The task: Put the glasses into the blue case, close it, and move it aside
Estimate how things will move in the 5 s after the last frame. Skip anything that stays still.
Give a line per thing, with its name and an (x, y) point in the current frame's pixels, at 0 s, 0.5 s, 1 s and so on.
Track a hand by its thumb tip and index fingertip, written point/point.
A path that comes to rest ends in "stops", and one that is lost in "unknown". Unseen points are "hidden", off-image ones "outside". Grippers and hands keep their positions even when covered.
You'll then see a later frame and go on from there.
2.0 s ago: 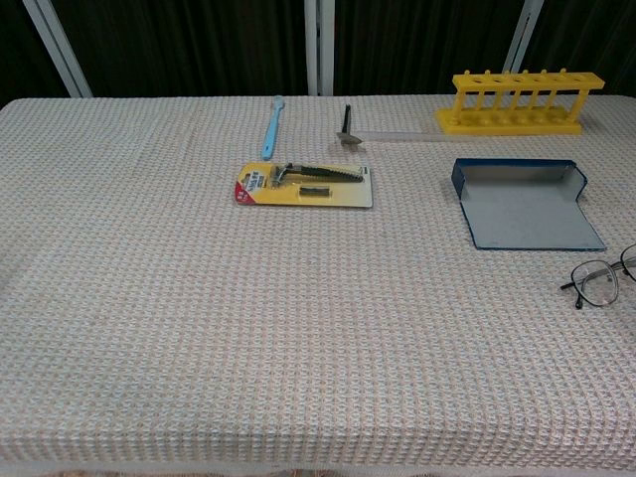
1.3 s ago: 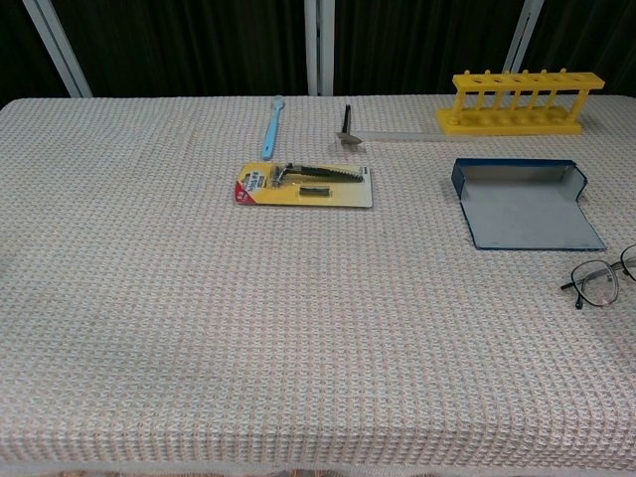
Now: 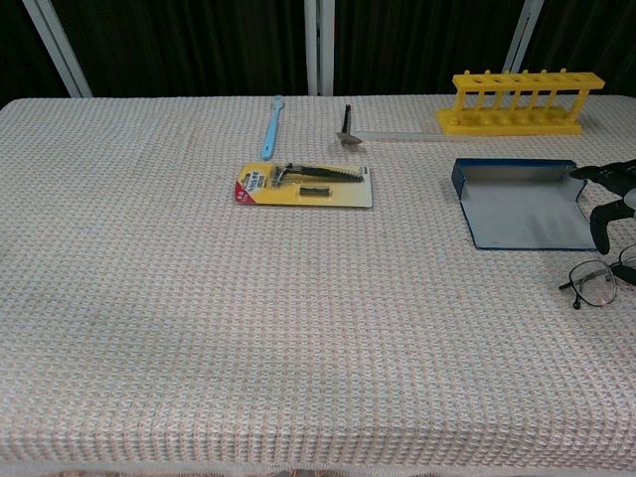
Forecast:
black-framed glasses: (614, 274) (613, 272) (600, 254) (566, 225) (523, 202) (518, 193) (518, 190) (515, 188) stops
five-fingered robot hand: (613, 268)/(604, 251) (612, 264)/(608, 259) (601, 247)/(597, 243) (570, 219)/(567, 213) (527, 197)/(525, 191) (523, 189)/(522, 185) (522, 187)/(521, 183) (519, 184)/(518, 180) (519, 176)/(513, 174) (524, 166)/(506, 101) (575, 246)/(536, 157)

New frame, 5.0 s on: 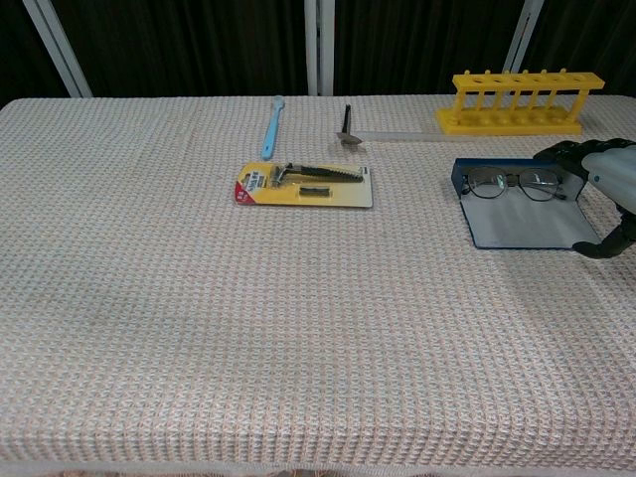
black-framed glasses: (513, 184) (513, 184) (509, 180) (498, 168) (498, 168) (534, 195) (634, 236) hidden hidden hidden hidden
blue glasses case: (526, 201) (526, 201) (522, 197) (506, 174) (504, 174) (537, 196) (634, 233) (610, 242) (596, 238) (590, 236) (590, 236)
five-fingered robot hand: (575, 246)/(536, 157) (569, 253)/(529, 167) (559, 248)/(522, 168) (544, 208)/(513, 149) (529, 200)/(503, 164) (579, 198)/(562, 180) outside outside (633, 212)/(620, 197) (612, 213)/(623, 149) (615, 207)/(629, 142)

